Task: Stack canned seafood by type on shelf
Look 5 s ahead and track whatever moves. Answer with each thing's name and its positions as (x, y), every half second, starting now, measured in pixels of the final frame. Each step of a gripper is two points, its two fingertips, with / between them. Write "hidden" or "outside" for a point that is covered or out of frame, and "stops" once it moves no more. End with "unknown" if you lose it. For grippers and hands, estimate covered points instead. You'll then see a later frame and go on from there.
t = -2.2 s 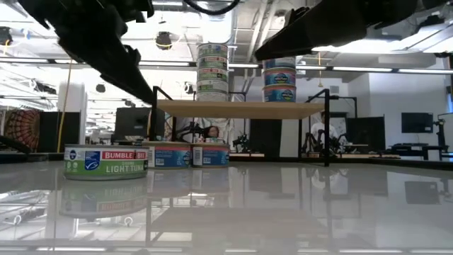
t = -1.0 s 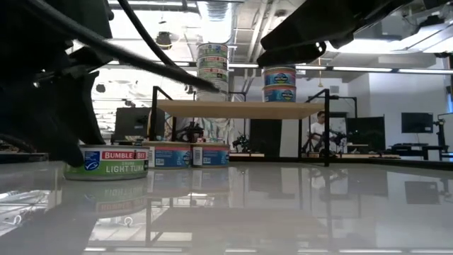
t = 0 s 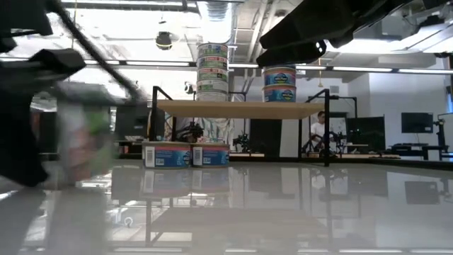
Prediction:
green tuna can: (86, 135) (63, 132) (41, 130) (73, 134) (97, 136) (100, 138) (106, 140) (117, 141) (122, 136) (119, 123) (115, 111)
robot's left gripper: (36, 185)/(36, 185) (54, 167)/(54, 167) (59, 59)/(54, 59) (83, 34)/(91, 1) (92, 102)/(112, 88) (89, 124)/(106, 117) (85, 120)/(99, 120) (90, 109)/(107, 108) (112, 110)/(133, 113) (93, 138)/(107, 141) (104, 123)/(106, 127)
robot's right gripper: (261, 46)/(257, 63) (258, 48)/(258, 70) (260, 37)/(260, 63) (272, 22)/(265, 53) (283, 17)/(270, 48) (280, 19)/(268, 49) (280, 19)/(268, 49) (280, 18)/(268, 48) stops

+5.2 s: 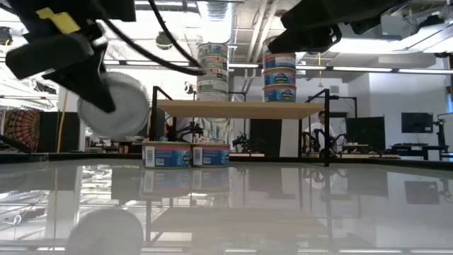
green tuna can: (114, 106) (153, 47) (181, 15) (191, 23) (202, 31) (206, 35) (206, 36) stops
robot's left gripper: (112, 103)/(110, 111) (162, 20)/(161, 32) outside (207, 11)/(204, 20) (206, 30)/(202, 38) (206, 30)/(202, 38) (208, 34)/(205, 43) (209, 30)/(204, 43) (212, 26)/(206, 40) (215, 23)/(209, 37) (220, 25)/(213, 38)
robot's right gripper: (282, 26)/(269, 49) outside/(290, 16) (285, 4)/(285, 22) (284, 22)/(285, 34) (280, 39)/(283, 45) (274, 38)/(280, 45) (271, 32)/(277, 41) (271, 30)/(277, 40) (270, 29)/(276, 39) (269, 26)/(276, 37) (267, 22)/(274, 34)

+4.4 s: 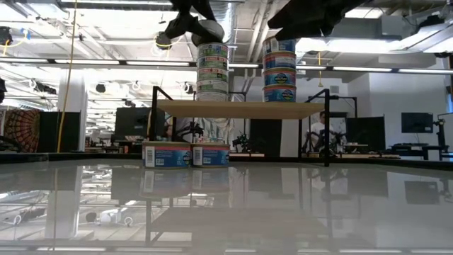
robot's left gripper: (214, 23)/(208, 36) (218, 25)/(212, 38) (220, 27)/(214, 40) (221, 28)/(215, 42) (222, 29)/(216, 42) (224, 24)/(218, 38) (212, 34)/(202, 44) (157, 110)/(140, 117) (147, 134)/(132, 145) (149, 140)/(138, 149) (146, 162)/(144, 163)
robot's right gripper: (269, 26)/(276, 37) (267, 22)/(274, 34) (268, 22)/(274, 34) (268, 22)/(274, 34) (268, 22)/(274, 34) (268, 22)/(274, 34) (276, 25)/(280, 36) (282, 18)/(285, 34) (282, 12)/(284, 30) (274, 14)/(278, 32) (273, 10)/(277, 29)

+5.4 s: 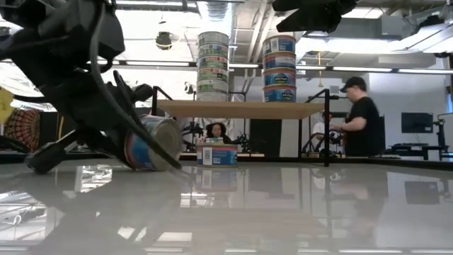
blue and pink salmon can: (154, 143) (159, 142) (159, 142) (160, 142) (159, 141) (209, 108) (267, 44) (273, 1) stops
robot's left gripper: (133, 169)/(133, 169) (134, 110)/(134, 110) (161, 97)/(146, 94) (175, 127)/(152, 125) (167, 137)/(151, 133) (201, 118)/(194, 112) (257, 52)/(260, 32) (266, 5)/outside (266, 10)/outside (266, 2)/outside outside
robot's right gripper: (274, 9)/(277, 29) (273, 9)/(277, 29) (281, 16)/(276, 37) (286, 43)/(282, 60) (286, 42)/(282, 60) (326, 40)/(310, 51) (347, 23)/outside (322, 26)/outside outside outside outside/(286, 6)

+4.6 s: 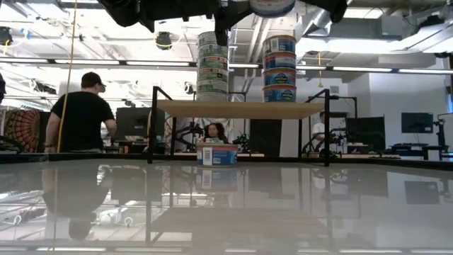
blue and pink salmon can: (272, 1) (273, 2) (274, 3) (273, 1) (276, 2) (289, 1) (294, 6) (292, 9) (293, 7) (291, 14) (290, 22)
robot's left gripper: outside outside (266, 0)/outside outside outside outside outside (230, 18)/(238, 14) (232, 21)/(237, 23) (235, 2)/(239, 15) outside/(240, 10)
robot's right gripper: outside outside/(284, 6) outside/(274, 4) outside/(274, 1) outside outside outside (291, 0)/(293, 17) outside/(292, 12) (289, 3)/(290, 21) (289, 12)/(290, 30)

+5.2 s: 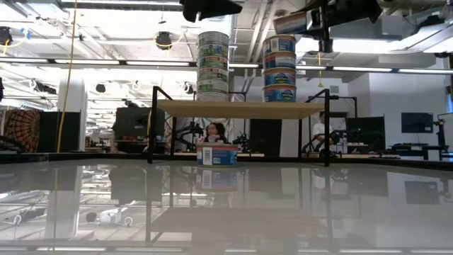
blue and pink salmon can: (291, 23) (285, 28) (285, 26) (285, 26) (284, 27) (282, 27) (282, 25) (285, 25) (284, 27) stops
robot's left gripper: outside/(240, 9) outside outside (275, 1)/(281, 0) (270, 8)/(277, 7) (269, 10)/(276, 9) (270, 12)/(276, 9) (270, 13)/(276, 11) stops
robot's right gripper: (289, 14)/(291, 31) (284, 19)/(286, 36) (284, 15)/(285, 35) (284, 15)/(286, 35) (283, 17)/(286, 37) (282, 17)/(284, 37) (281, 18)/(284, 38) (285, 11)/(288, 31) (284, 20)/(289, 39) (284, 23)/(289, 42) (288, 19)/(293, 38)

